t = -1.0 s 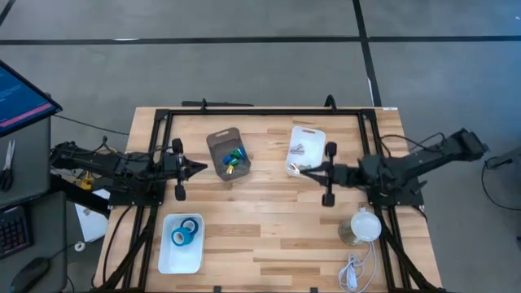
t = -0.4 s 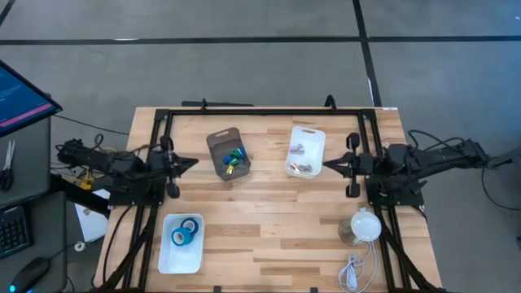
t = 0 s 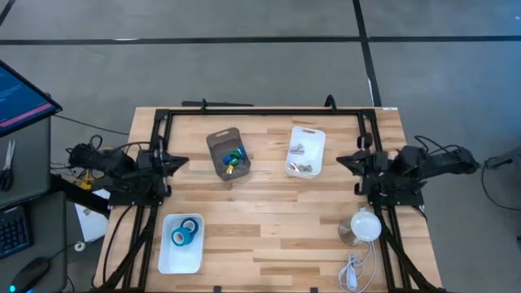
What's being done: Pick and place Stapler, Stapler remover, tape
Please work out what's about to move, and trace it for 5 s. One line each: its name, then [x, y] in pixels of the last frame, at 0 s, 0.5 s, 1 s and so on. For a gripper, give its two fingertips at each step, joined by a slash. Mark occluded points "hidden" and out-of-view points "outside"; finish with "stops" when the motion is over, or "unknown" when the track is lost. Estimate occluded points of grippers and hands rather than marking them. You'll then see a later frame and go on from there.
robot's left gripper: [189, 159]/[189, 159] [188, 159]/[188, 159] [197, 173]/[197, 173] [199, 189]/[199, 189] [198, 189]/[198, 189] [198, 188]/[197, 188] [197, 188]/[197, 188] [197, 188]/[197, 188] [195, 207]/[195, 207] [199, 212]/[199, 212] [201, 213]/[200, 213]
robot's right gripper: [336, 160]/[336, 160] [344, 159]/[344, 159] [335, 166]/[335, 166] [336, 178]/[336, 178] [335, 178]/[335, 178] [331, 183]/[331, 183] [329, 189]/[329, 189] stops

